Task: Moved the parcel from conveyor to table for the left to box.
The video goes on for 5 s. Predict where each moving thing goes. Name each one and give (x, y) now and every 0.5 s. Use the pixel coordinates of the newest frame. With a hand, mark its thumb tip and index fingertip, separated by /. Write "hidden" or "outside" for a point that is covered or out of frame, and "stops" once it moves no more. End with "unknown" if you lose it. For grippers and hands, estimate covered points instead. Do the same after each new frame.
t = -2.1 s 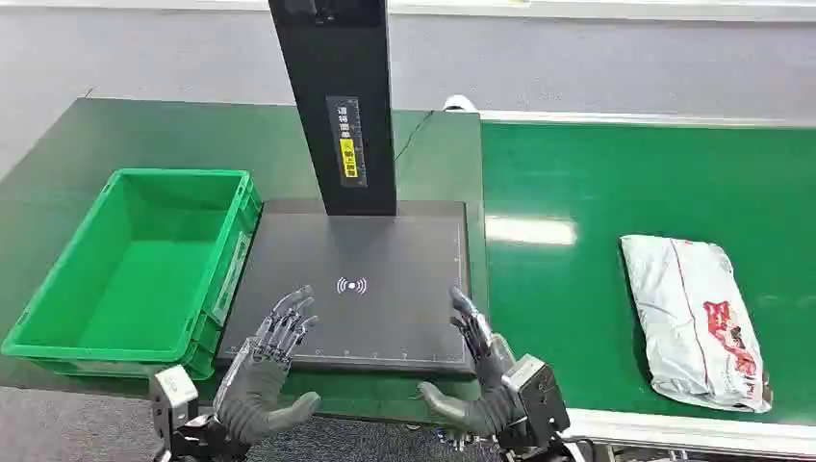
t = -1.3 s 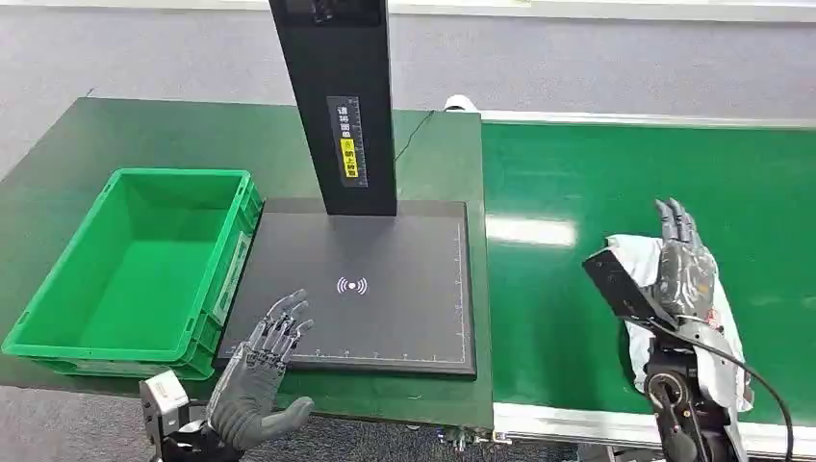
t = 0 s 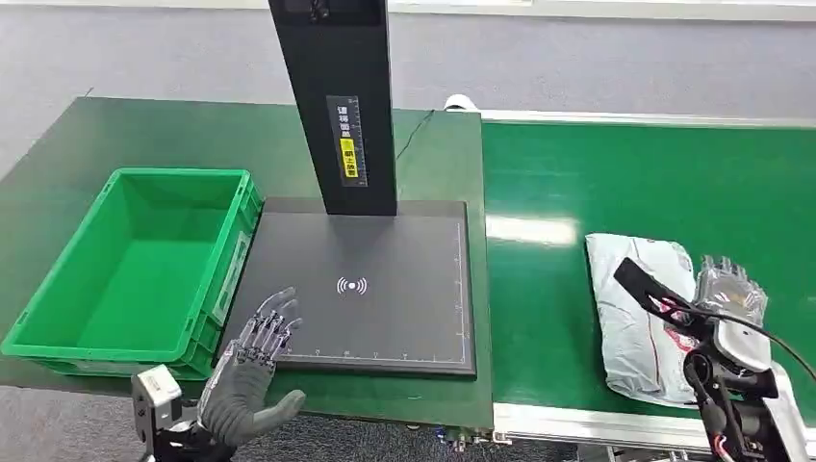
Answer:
white plastic parcel with red print: (654, 322) (641, 321) (631, 319) (620, 319) (611, 319) (606, 324) (601, 303) (594, 264) (558, 236) (470, 229) (392, 241)
left robot hand: (301, 396)/(293, 290) (302, 400)/(296, 294) (302, 398)/(296, 291) (300, 401)/(292, 295) (298, 398)/(292, 292) (298, 394)/(290, 289) (294, 398)/(286, 292) (288, 406)/(280, 299) (286, 405)/(278, 297) (296, 402)/(290, 294) (305, 398)/(299, 291)
right robot hand: (663, 324)/(706, 257) (641, 349)/(665, 283) (632, 359)/(649, 293) (609, 373)/(616, 306) (603, 384)/(601, 315) (608, 382)/(601, 329) (604, 348)/(606, 304) (589, 298)/(610, 251) (569, 269)/(590, 225) (484, 256)/(499, 217) (402, 261)/(411, 212)

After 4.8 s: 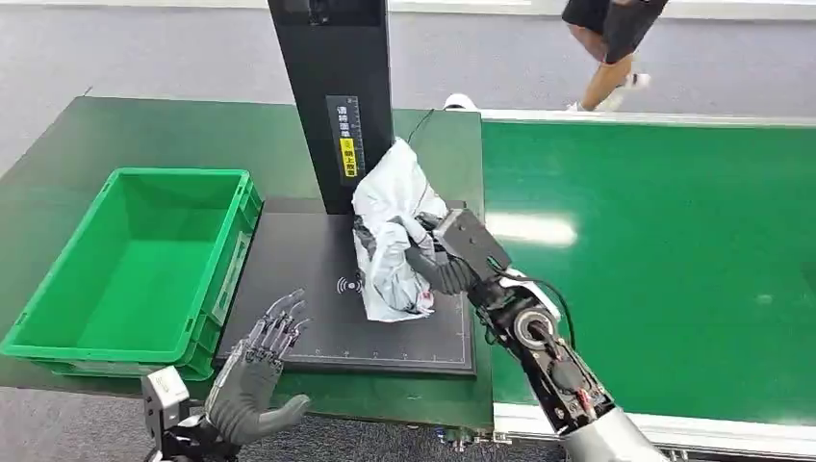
white plastic parcel with red print: (399, 232) (382, 253) (371, 265) (371, 264) (371, 264) (375, 267) (379, 263) (349, 225) (318, 186) (237, 172) (161, 174)
white plastic parcel with black patch: hidden hidden hidden hidden (813, 264) (811, 276) (807, 291) (804, 301) (801, 311) (797, 320) (794, 327)
left robot hand: (306, 401)/(302, 292) (303, 394)/(293, 289) (292, 374)/(268, 275) (301, 329)/(254, 240) (357, 302)/(342, 219) (360, 308)/(361, 244) (363, 296)/(372, 255) (327, 272)/(321, 236) (290, 247)/(270, 216) (217, 223)/(189, 197) (149, 208)/(117, 187)
right robot hand: (409, 253)/(418, 217) (391, 273)/(399, 204) (404, 305)/(415, 209) (446, 342)/(464, 235) (449, 338)/(467, 234) (450, 331)/(469, 226) (450, 328)/(473, 226) (454, 333)/(479, 232) (458, 338)/(485, 238) (463, 345)/(492, 242) (467, 351)/(496, 246)

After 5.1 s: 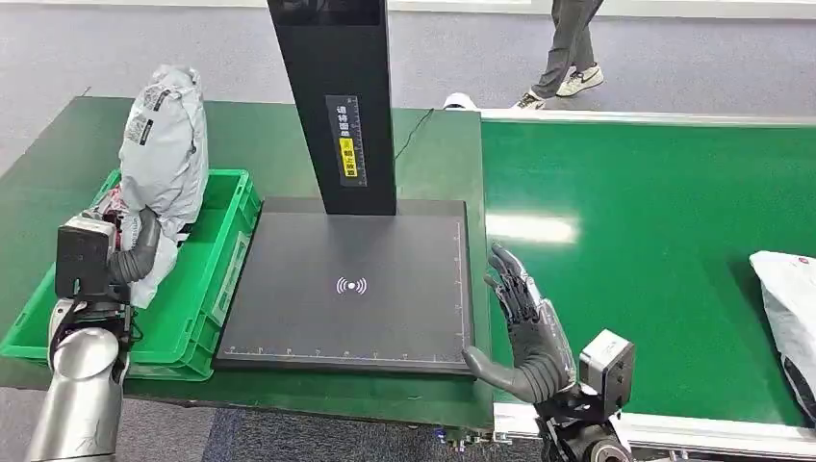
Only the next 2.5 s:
white plastic parcel with red print: (159, 182) (168, 230) (180, 260) stops
white plastic parcel with black patch: (793, 328) (788, 334) (783, 337) (778, 338) (773, 340) (769, 341)
left robot hand: (148, 212)/(117, 191) (161, 249)/(130, 225) (154, 241)/(77, 194) (187, 270)/(117, 200) (271, 345)/(249, 255) (277, 355)/(256, 265)

